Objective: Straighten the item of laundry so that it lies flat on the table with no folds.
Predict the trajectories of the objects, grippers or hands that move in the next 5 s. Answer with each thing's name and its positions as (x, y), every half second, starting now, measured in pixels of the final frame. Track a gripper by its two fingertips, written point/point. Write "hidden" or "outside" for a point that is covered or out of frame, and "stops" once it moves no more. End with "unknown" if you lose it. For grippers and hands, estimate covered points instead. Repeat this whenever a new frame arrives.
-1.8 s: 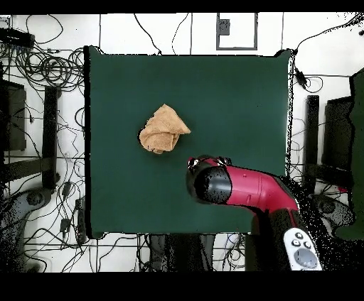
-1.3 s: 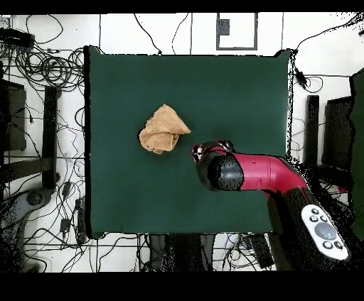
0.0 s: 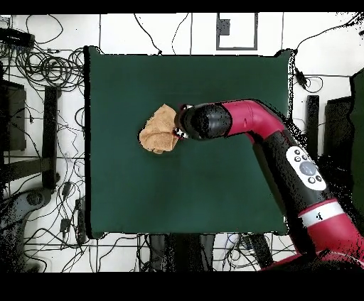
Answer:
gripper: (176, 128)/(181, 117) (163, 112)/(167, 101) (153, 88)/(158, 76) (188, 107)/(192, 95) (212, 114)/(217, 103) (205, 116)/(210, 105) (195, 120)/(199, 109) (190, 121)/(194, 110) (178, 121)/(182, 109) (175, 123)/(178, 111) (180, 123)/(183, 111)

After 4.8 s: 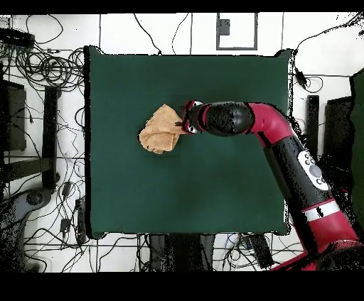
gripper: (178, 123)/(181, 111) (182, 123)/(186, 112) (187, 125)/(190, 114) (195, 131)/(199, 120) (195, 132)/(199, 122) (195, 133)/(199, 123) (192, 134)/(195, 124) (186, 135)/(190, 125) stops

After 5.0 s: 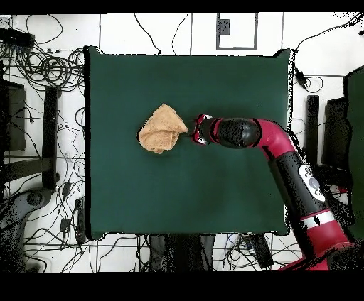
gripper: (187, 134)/(190, 123) (187, 133)/(191, 123) (182, 134)/(186, 124) (178, 135)/(181, 125) (179, 132)/(183, 122) (180, 129)/(183, 119) (186, 127)/(188, 116) (188, 126)/(191, 115) (185, 127)/(188, 116) (183, 128)/(184, 117) (183, 126)/(184, 115)

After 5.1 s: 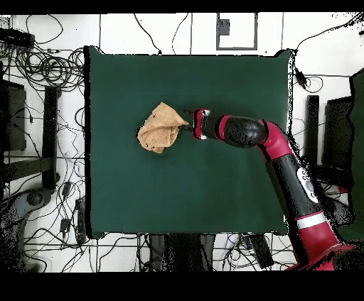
tan towel: (161, 128) (161, 128) (161, 128) (160, 127) (164, 127) (180, 127) (209, 129) (243, 127) (270, 125) (269, 111) (274, 91)
gripper: (183, 126)/(184, 115) (183, 124)/(184, 113) (182, 121)/(183, 117) (182, 119)/(182, 119) (185, 117)/(185, 117) (211, 114)/(211, 114) (254, 126)/(254, 126) (301, 134)/(301, 134) (318, 131)/(318, 131) (316, 100)/(316, 100) (330, 80)/(330, 80)

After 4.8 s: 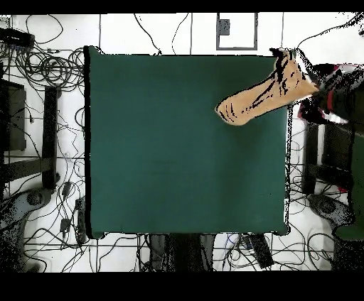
tan towel: (267, 94) (292, 83) (315, 56) (297, 60) (274, 76) (270, 84) (271, 87) (270, 89) (267, 95) (261, 110) (259, 129)
gripper: (323, 88)/(323, 88) (346, 72)/(346, 72) outside (347, 40)/(347, 40) (296, 63)/(296, 63) (280, 86)/(280, 86) (274, 101)/(274, 101) (259, 107)/(259, 107) (242, 118)/(242, 118) (243, 148)/(243, 148) (268, 184)/(268, 184)

